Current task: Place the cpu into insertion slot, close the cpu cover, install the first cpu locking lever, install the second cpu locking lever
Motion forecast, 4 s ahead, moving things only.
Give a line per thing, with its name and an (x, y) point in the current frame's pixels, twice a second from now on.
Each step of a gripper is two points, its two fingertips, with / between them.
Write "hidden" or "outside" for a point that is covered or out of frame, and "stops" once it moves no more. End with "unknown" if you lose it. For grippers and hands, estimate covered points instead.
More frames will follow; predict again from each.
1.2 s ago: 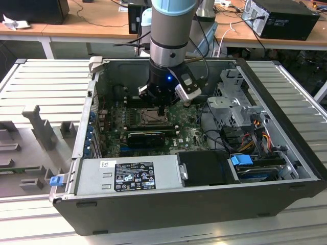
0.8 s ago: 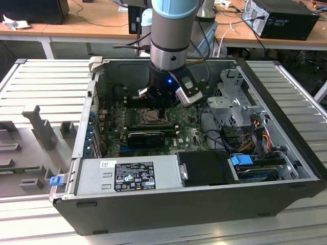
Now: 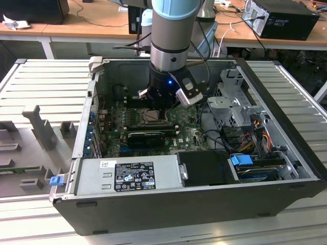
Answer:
metal cpu locking lever: (163, 119) (161, 120) (159, 120) (157, 121) (155, 122) (154, 123) (153, 124) stops
gripper: (161, 118)/(161, 118) (161, 120)/(161, 120) (159, 120)/(159, 120) (150, 119)/(150, 119) (147, 122)/(147, 122) (145, 123)/(145, 123) (142, 124)/(142, 124) stops

